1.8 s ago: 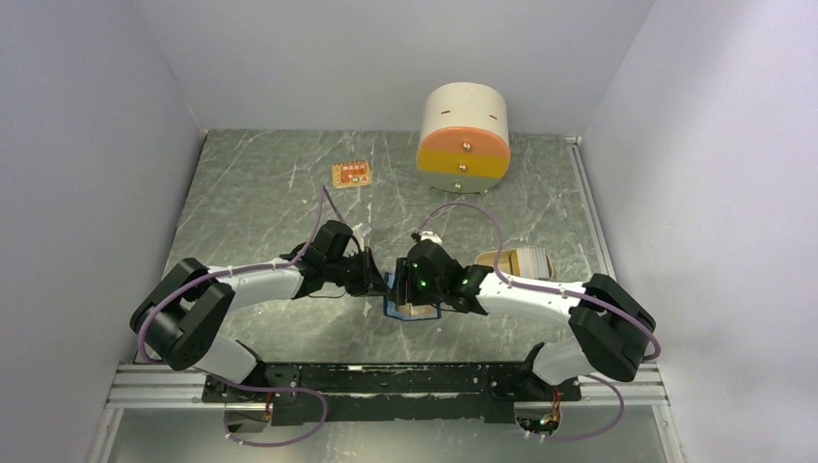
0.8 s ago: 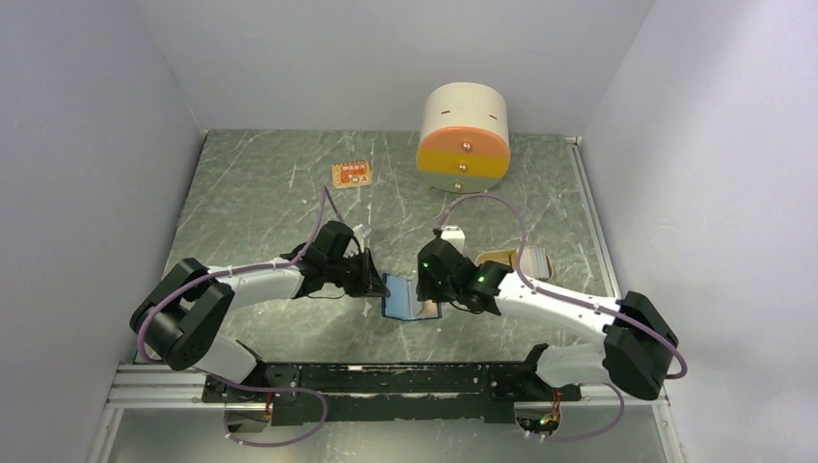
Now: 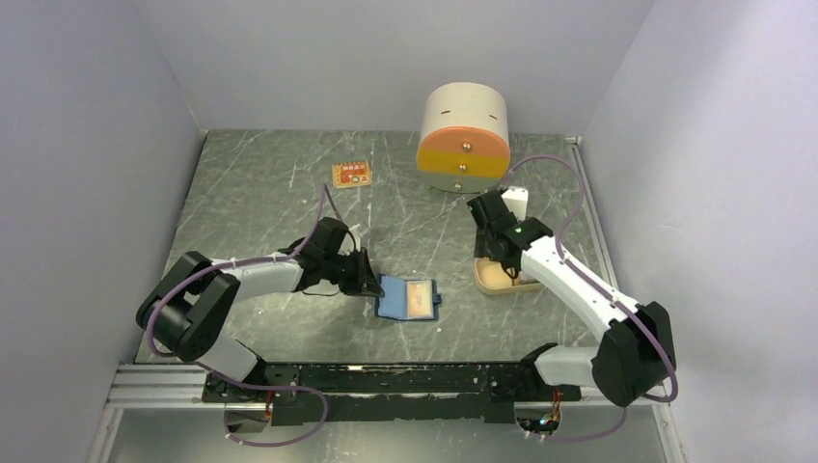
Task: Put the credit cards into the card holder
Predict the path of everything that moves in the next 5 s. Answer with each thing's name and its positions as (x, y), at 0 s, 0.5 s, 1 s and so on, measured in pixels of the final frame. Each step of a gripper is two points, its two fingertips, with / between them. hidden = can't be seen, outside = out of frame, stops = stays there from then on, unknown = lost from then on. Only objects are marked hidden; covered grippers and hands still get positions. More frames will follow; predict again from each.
gold credit card with black stripe: hidden (515, 270) (516, 270) (518, 270) (519, 269) (519, 268) (509, 264) (446, 270) (411, 293) (411, 297) (410, 301)
robot's right gripper: (489, 250)/(519, 254) (513, 260)/(543, 261) (516, 265)/(543, 264) (522, 264)/(539, 264) (525, 257)/(535, 257) (526, 256)/(528, 256) (506, 250)/(506, 250) (445, 265)/(445, 265) (415, 289)/(415, 289) stops

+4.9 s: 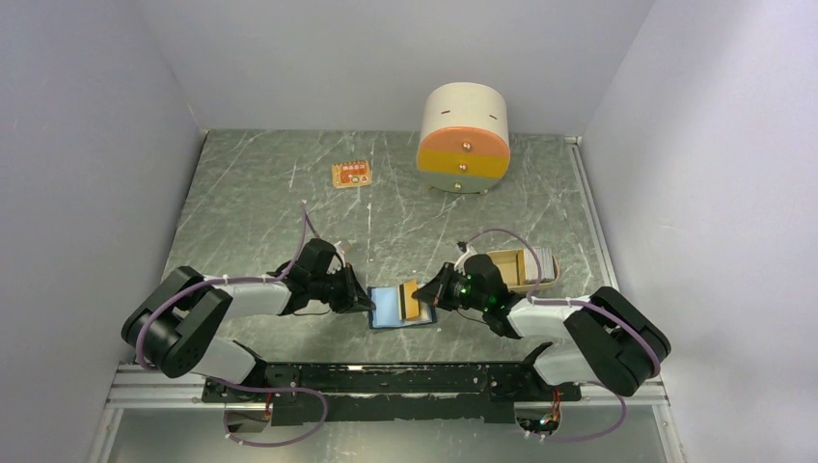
gold credit card with black stripe: (410, 301) (411, 303) (410, 304) (410, 304) (409, 303) (410, 304) (404, 305) (396, 306) (392, 304) stops
robot's right gripper: (414, 295)/(414, 295) (412, 299)/(413, 299) (413, 299)/(414, 299) (409, 300)/(413, 301) (403, 300)/(409, 303) (404, 293)/(418, 298) (400, 301)/(413, 303) (392, 302)/(403, 304) (388, 303)/(398, 305) (382, 305)/(394, 306) (389, 301)/(398, 301)

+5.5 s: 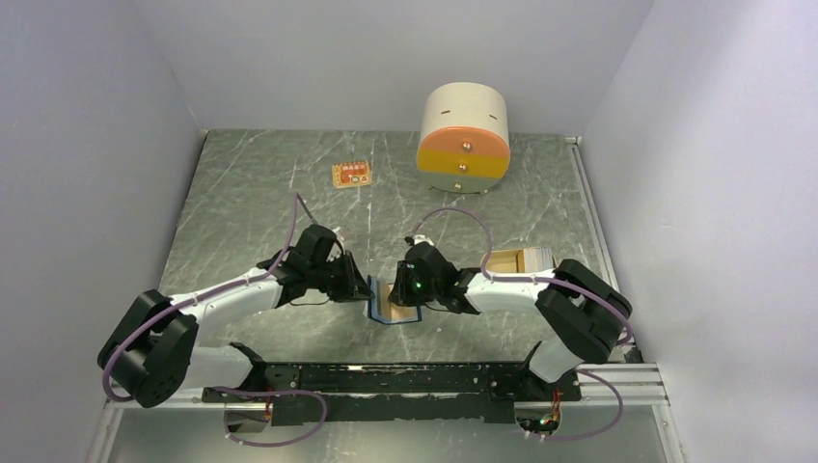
blue card holder: (394, 302) (398, 301) (400, 302) (401, 302) (405, 302) stops
gold credit card with black stripe: (389, 301) (393, 301) (395, 302) (397, 302) (397, 302) (397, 303) (396, 301) (399, 299) (403, 298) (405, 297) hidden
robot's left gripper: (372, 296)/(374, 295) (381, 294)/(381, 293) (384, 294)/(385, 294) (387, 294)/(387, 294) (387, 294)/(387, 294) (384, 300)/(384, 300) (380, 292)/(380, 292) (393, 292)/(393, 292) (400, 292)/(400, 292) (401, 292)/(401, 292) (392, 291)/(392, 291)
robot's right gripper: (390, 298)/(395, 298) (387, 299)/(391, 299) (386, 299)/(390, 299) (386, 299)/(390, 299) (393, 296)/(404, 297) (397, 293)/(412, 294) (404, 294)/(410, 294) (399, 297)/(406, 297) (399, 295)/(408, 295) (415, 290)/(432, 291) (424, 268)/(445, 269)

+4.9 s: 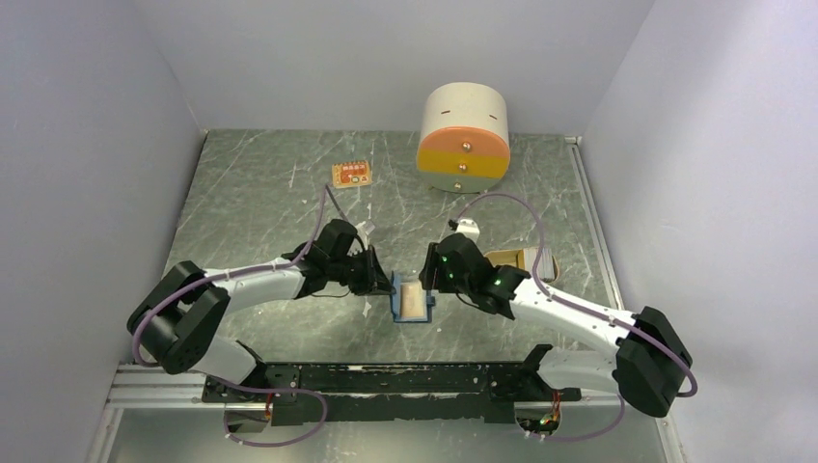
gold credit card with black stripe: (520, 265) (520, 266) (520, 268) (520, 269) (522, 269) (523, 268) (521, 268) (494, 273) (448, 282) (419, 290) (411, 295)
robot's left gripper: (395, 291)/(395, 291) (377, 295)/(380, 294) (373, 298)/(377, 297) (375, 300)/(379, 299) (375, 302)/(380, 300) (375, 302)/(380, 300) (376, 302)/(380, 301) (379, 303)/(379, 303) stops
robot's right gripper: (421, 275)/(441, 276) (461, 245)/(487, 248) (501, 251)/(531, 253) (518, 262)/(545, 260) (523, 263)/(538, 262) (526, 259)/(532, 259) (522, 258)/(524, 258) (501, 249)/(502, 249) (448, 267)/(448, 267) (413, 292)/(414, 292) (410, 294)/(410, 294)

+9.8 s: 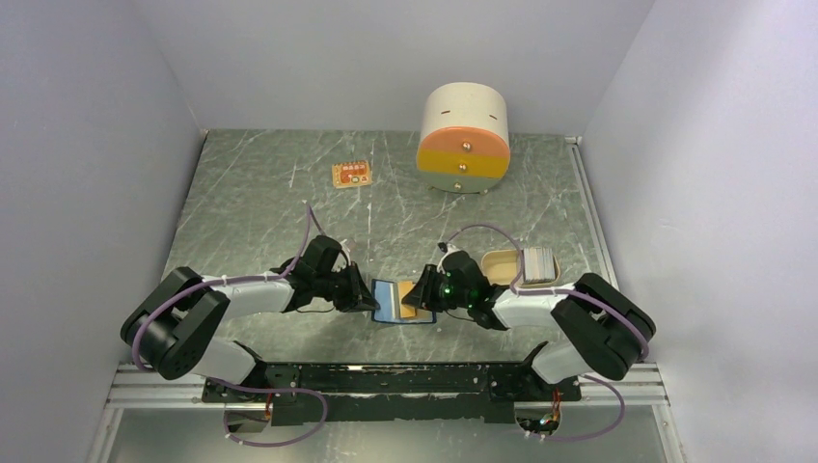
robot's right gripper: (404, 301)/(409, 302) (401, 300)/(411, 302) (409, 297)/(421, 298) (396, 302)/(406, 302) (401, 294)/(416, 295) (388, 281)/(404, 281) (385, 280)/(400, 280) (376, 283)/(388, 281) (380, 279)/(397, 278) (392, 283)/(409, 285) (384, 280)/(400, 283)

